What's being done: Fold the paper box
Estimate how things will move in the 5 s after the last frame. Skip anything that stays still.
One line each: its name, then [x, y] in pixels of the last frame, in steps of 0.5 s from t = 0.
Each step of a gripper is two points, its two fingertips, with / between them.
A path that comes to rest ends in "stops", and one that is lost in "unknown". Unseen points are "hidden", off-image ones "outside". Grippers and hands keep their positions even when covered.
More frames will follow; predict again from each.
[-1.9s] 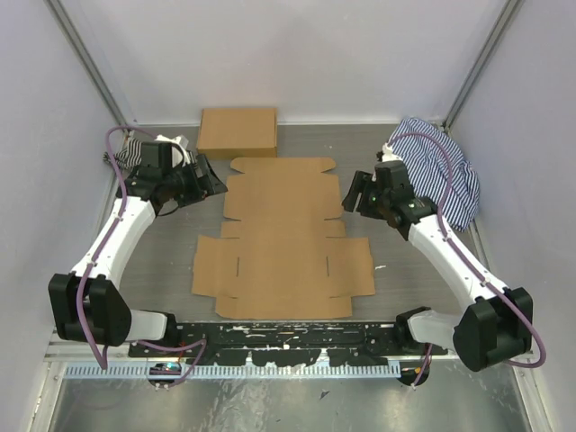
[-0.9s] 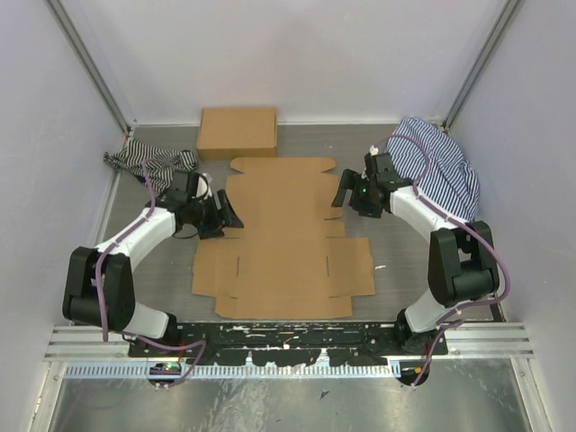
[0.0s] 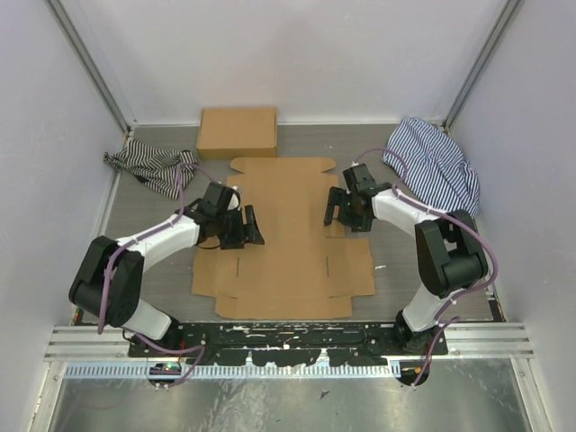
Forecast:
robot's left gripper: [244, 246]/[263, 241] [245, 249]/[263, 244] [244, 249]/[263, 244] [244, 249]/[262, 245] [244, 250]/[262, 245] [244, 250]/[262, 246] [244, 251]/[262, 246] [244, 250]/[262, 246] [244, 250]/[262, 246] [220, 252]/[242, 246] [211, 237]/[230, 228]
robot's right gripper: [326, 224]/[352, 230] [322, 223]/[346, 228] [320, 224]/[345, 229] [310, 212]/[335, 217] [324, 219]/[352, 225] [324, 220]/[352, 226] [319, 220]/[345, 225] [307, 218]/[332, 221] [290, 226]/[315, 228] stops

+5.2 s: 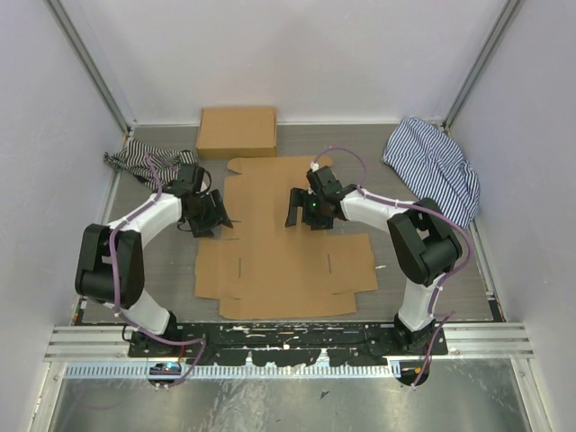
robot's left gripper: [214, 234]/[231, 225] [215, 231]/[232, 224] [222, 228]/[237, 222] [229, 221]/[244, 215] [251, 228]/[265, 223] [251, 230]/[265, 224] [238, 213]/[255, 207] [214, 277]/[231, 269] [213, 301]/[231, 294] [219, 310]/[237, 305] [230, 306]/[248, 301]
robot's right gripper: [288, 225]/[312, 228] [288, 226]/[312, 229] [287, 226]/[311, 229] [287, 225]/[311, 228] [287, 225]/[310, 227] [287, 224]/[311, 227] [300, 220]/[328, 222] [341, 263]/[371, 270] [342, 296]/[371, 304] [335, 302]/[362, 309] [320, 295]/[347, 298]

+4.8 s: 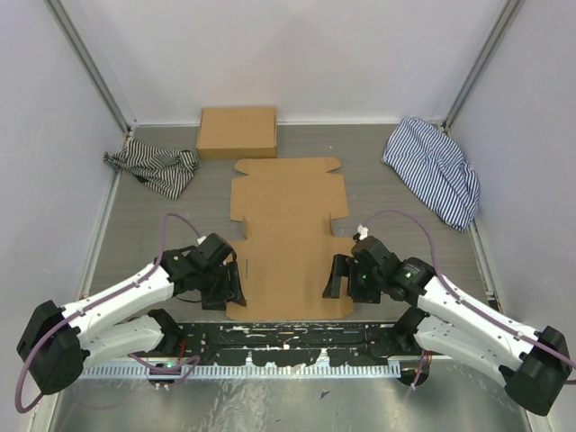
brown cardboard box blank: [290, 242] [290, 241] [292, 240] [294, 240] [294, 239] [294, 239] [290, 233] [284, 219] [279, 226] stops
robot's left gripper: [226, 308]/[244, 303] [242, 306]/[259, 301] [251, 307]/[268, 303] [242, 295]/[260, 291] [220, 292]/[239, 288] [220, 289]/[239, 287] [228, 277]/[246, 278] [247, 256]/[269, 268] [266, 261]/[283, 286] [271, 276]/[284, 301] [267, 275]/[282, 298]
robot's right gripper: [324, 295]/[351, 299] [311, 300]/[339, 302] [305, 306]/[333, 307] [314, 286]/[345, 287] [343, 295]/[367, 296] [350, 299]/[354, 299] [345, 281]/[345, 281] [336, 248]/[337, 248] [337, 260]/[337, 260] stops

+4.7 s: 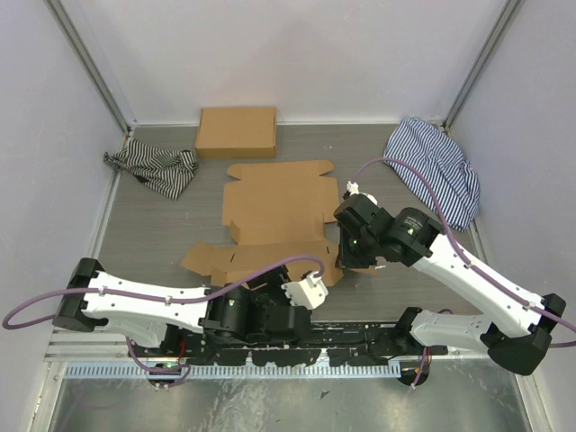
brown cardboard box blank: [278, 228] [280, 229] [281, 229] [281, 215] [274, 220] [266, 232] [277, 239] [288, 240] [288, 240] [288, 240] [288, 250]
robot's left gripper: [270, 276]/[285, 301] [265, 271]/[281, 294] [263, 270]/[275, 284] [271, 278]/[271, 278] [298, 256]/[298, 256] [309, 223]/[309, 223] [319, 211]/[319, 211] [322, 219]/[322, 219] [321, 222]/[321, 222] [321, 222]/[321, 222] [325, 228]/[325, 228]
robot's right gripper: [338, 265]/[339, 265] [338, 265]/[339, 265] [338, 265]/[340, 265] [330, 260]/[356, 261] [349, 224]/[379, 230] [355, 225]/[385, 231] [349, 230]/[379, 234] [335, 234]/[365, 237] [320, 234]/[355, 237] [312, 242]/[347, 241] [312, 253]/[346, 249]

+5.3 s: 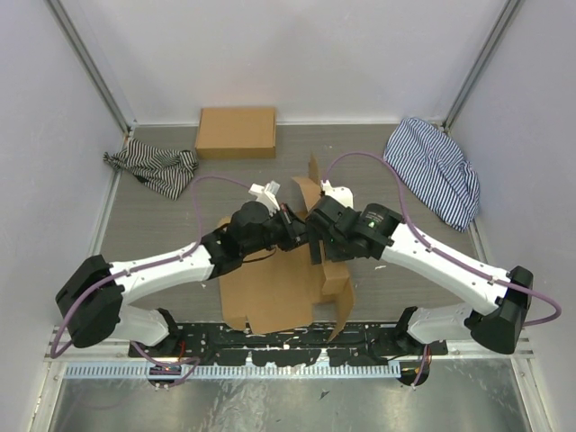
brown cardboard box blank: [287, 261] [286, 269] [286, 271] [286, 271] [285, 272] [284, 272] [284, 272] [284, 272] [284, 272] [285, 270] [292, 237]
robot's left gripper: [322, 234]/[322, 234] [317, 240]/[317, 240] [307, 244]/[312, 241] [249, 193]/[270, 187] [262, 148]/[276, 141] [284, 123]/[295, 117] [296, 133]/[303, 129] [306, 166]/[310, 164] [296, 166]/[298, 165] [287, 180]/[288, 179] [264, 164]/[266, 163]
robot's right gripper: [318, 256]/[349, 251] [315, 260]/[343, 254] [316, 260]/[341, 255] [318, 260]/[342, 254] [318, 261]/[343, 255] [318, 263]/[342, 257] [318, 265]/[343, 258] [318, 265]/[342, 259] [318, 265]/[342, 259] [332, 254]/[344, 251] [347, 221]/[347, 221]

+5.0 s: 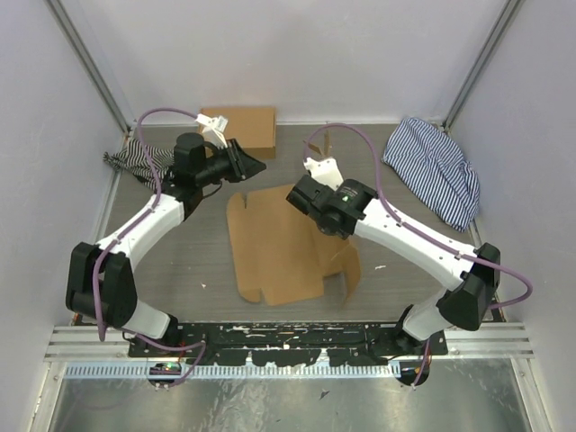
brown cardboard box blank: [292, 235] [290, 228] [292, 258] [290, 260] [289, 259] [286, 257] [285, 258] [286, 258] [288, 261] [289, 263] [291, 266]
robot's left gripper: [262, 165]/[265, 165] [242, 161]/[247, 159] [218, 130]/[222, 127] [240, 146]/[242, 143] [246, 165]/[249, 163] [251, 174]/[254, 172] [253, 184]/[256, 181] [255, 188]/[258, 185] [256, 193]/[259, 189] [259, 195]/[262, 192] [257, 209]/[260, 206]
robot's right gripper: [347, 219]/[348, 218] [348, 203]/[348, 203] [329, 219]/[330, 218] [324, 223]/[325, 222] [328, 213]/[328, 213] [321, 219]/[325, 215] [306, 218]/[316, 207] [297, 201]/[308, 191] [291, 208]/[299, 200] [291, 207]/[300, 199] [289, 212]/[303, 200]

